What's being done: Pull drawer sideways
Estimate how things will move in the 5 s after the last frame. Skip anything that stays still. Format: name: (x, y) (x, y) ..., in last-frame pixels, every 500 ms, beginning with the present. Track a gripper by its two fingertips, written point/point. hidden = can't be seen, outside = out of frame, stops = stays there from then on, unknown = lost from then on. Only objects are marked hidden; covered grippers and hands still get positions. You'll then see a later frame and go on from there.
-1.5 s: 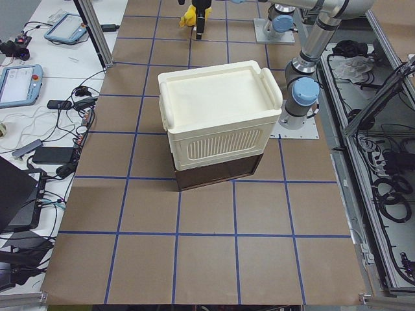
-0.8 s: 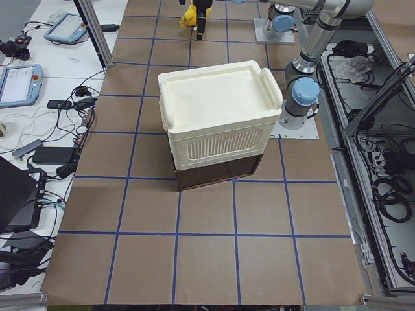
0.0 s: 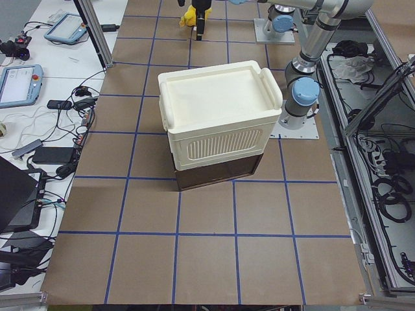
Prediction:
black robot gripper: (198, 40)/(199, 35) (200, 53)/(200, 48) (201, 67)/(201, 61) (202, 84)/(202, 78) (201, 100)/(201, 94) (200, 106)/(200, 100) (198, 111)/(198, 106) (199, 111)/(199, 105) (199, 110)/(199, 104) stops

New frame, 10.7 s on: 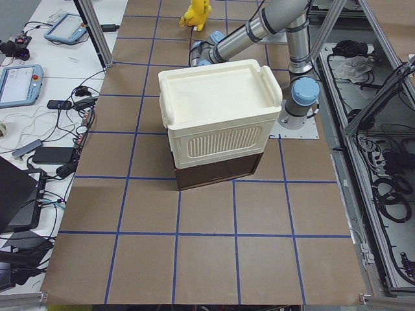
black robot gripper: (198, 100)/(198, 98) (195, 99)/(195, 97) (195, 98)/(195, 96) (195, 97)/(195, 95) (195, 96)/(195, 93) (194, 96)/(194, 92) (193, 94)/(193, 89) (191, 83)/(191, 77) (194, 67)/(195, 62) (200, 50)/(202, 44) (199, 42)/(200, 37)

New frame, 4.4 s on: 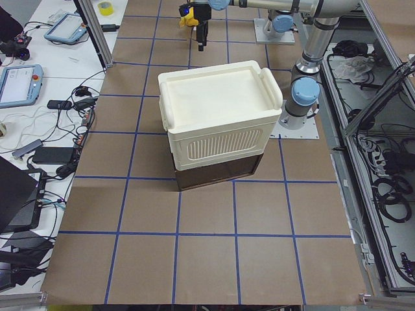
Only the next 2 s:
black robot gripper: (200, 51)/(202, 45) (200, 43)/(201, 38) (200, 38)/(200, 33) stops

